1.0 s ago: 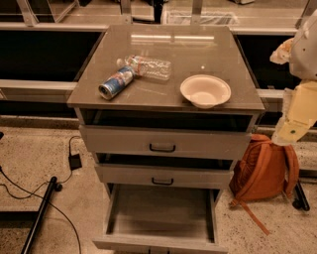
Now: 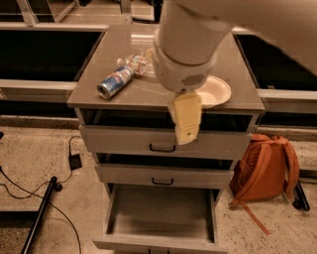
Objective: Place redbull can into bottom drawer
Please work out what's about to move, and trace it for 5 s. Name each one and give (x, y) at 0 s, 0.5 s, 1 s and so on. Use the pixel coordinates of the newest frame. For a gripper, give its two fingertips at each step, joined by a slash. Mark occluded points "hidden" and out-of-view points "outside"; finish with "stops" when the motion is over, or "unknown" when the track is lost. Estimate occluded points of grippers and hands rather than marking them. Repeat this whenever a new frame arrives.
Red Bull can: (116, 82) (116, 82) (116, 82) (116, 82) (116, 82) (116, 82) (114, 82) (106, 75) (102, 85) (122, 114) (128, 124)
white gripper with yellow fingers: (148, 56)/(184, 143) (131, 58)/(176, 128) (114, 60)/(167, 114) (97, 64)/(151, 96) (89, 66)/(139, 91) (96, 76)/(126, 92) (100, 79)/(119, 91) (93, 65)/(109, 86) (88, 70)/(103, 100) (112, 99)/(117, 128) (120, 109)/(121, 137)

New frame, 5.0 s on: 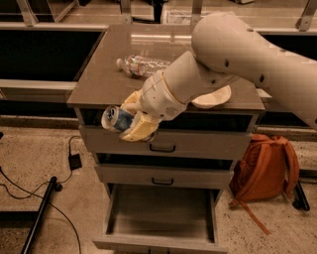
Red Bull can: (128, 124) (138, 149) (142, 181) (166, 184) (173, 189) (174, 198) (174, 210) (172, 215) (167, 209) (158, 204) (151, 199)
white gripper with yellow fingers: (120, 109)/(121, 137) (132, 136)/(129, 162) (139, 167)/(132, 191) (165, 169)/(155, 191) (173, 176)/(163, 195) (176, 186)/(166, 203) (177, 199)/(166, 214) (175, 206)/(165, 219) (170, 201)/(159, 213) (161, 196)/(151, 207) (152, 191)/(144, 203)

